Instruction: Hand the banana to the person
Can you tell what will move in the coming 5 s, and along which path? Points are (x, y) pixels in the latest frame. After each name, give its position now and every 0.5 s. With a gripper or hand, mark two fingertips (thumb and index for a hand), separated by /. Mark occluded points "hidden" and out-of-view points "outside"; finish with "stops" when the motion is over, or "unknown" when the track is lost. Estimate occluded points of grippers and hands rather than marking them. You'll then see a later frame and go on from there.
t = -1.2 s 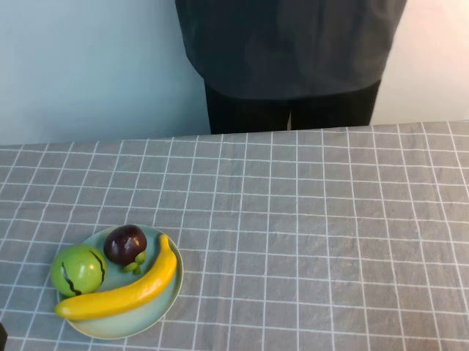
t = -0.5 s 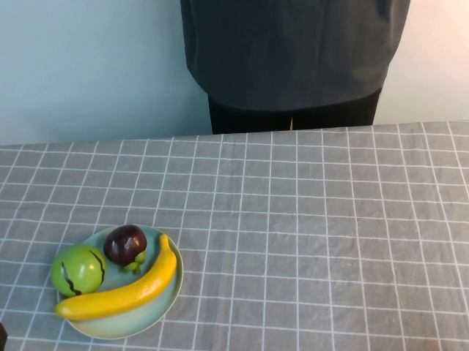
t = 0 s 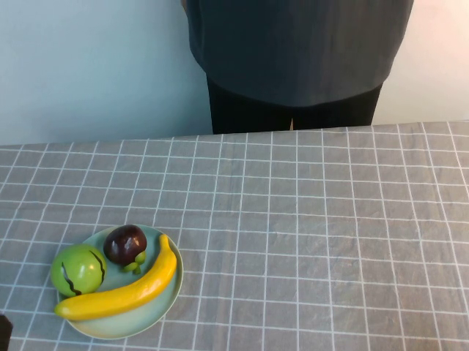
yellow banana: (125, 294) (125, 294) (125, 294) (125, 294) (125, 294) (125, 294) (123, 295) (112, 295) (97, 295) (78, 246) (126, 197)
human hand: outside outside (180, 17)/(190, 29) (177, 13)/(187, 26) (178, 14)/(187, 26) (179, 13)/(187, 26) (179, 13)/(187, 26) (198, 52)/(202, 72) (223, 102)/(220, 128) (224, 140)/(266, 175) (207, 129)/(249, 166)
robot's left gripper: outside outside (38, 350)/(38, 350) (95, 337)/(95, 337) (137, 291)/(145, 323) (130, 273)/(140, 312) (132, 277)/(140, 313) (137, 289)/(140, 306) (114, 282)/(120, 301) (99, 231)/(107, 253) (210, 94)/(216, 118)

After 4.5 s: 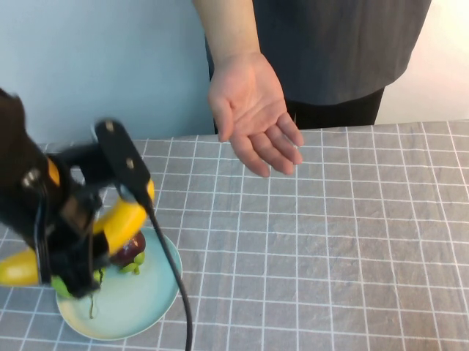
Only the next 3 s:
yellow banana: (78, 246) (126, 197) (175, 148) (214, 107) (213, 95) (208, 91) (210, 94)
human hand: (224, 140)/(266, 175) (207, 129)/(249, 166) (191, 118)/(232, 156) (180, 107)/(216, 145) (188, 92)/(204, 131) (193, 88)/(196, 129) (196, 97)/(199, 131)
robot's left gripper: (99, 231)/(107, 253) (210, 94)/(216, 118) (246, 117)/(252, 137) (208, 59)/(237, 110) (50, 157)/(56, 163) (28, 282)/(28, 282) (55, 260)/(56, 260)

